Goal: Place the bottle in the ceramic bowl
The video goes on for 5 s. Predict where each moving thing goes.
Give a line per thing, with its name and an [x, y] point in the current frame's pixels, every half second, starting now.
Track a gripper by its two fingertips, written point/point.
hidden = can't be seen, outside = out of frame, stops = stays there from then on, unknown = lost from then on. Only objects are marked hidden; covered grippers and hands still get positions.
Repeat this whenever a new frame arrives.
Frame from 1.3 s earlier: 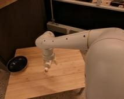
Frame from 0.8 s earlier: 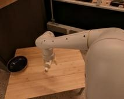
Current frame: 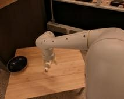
clear bottle with white pump: [48, 63] [48, 63] [48, 63] [48, 63] [48, 63] [48, 63] [48, 63] [48, 63] [47, 63] [45, 64] [33, 62]
robot's right gripper: [44, 64]/[56, 63] [44, 64]/[56, 63] [44, 62]/[55, 62] [45, 59]/[56, 60] [46, 57]/[56, 59] [46, 57]/[55, 59] [44, 58]/[54, 60] [43, 59]/[52, 61] [44, 61]/[50, 61] [44, 61]/[45, 61] [32, 60]/[33, 60]

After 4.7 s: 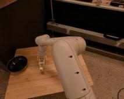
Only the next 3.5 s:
clear bottle with white pump: [42, 62] [26, 63] [17, 65] [19, 63] stops
robot's right gripper: [40, 60]/[41, 60] [25, 61]/[26, 61] [7, 65]/[15, 63] [7, 64]/[21, 61] [10, 62]/[22, 60] stops

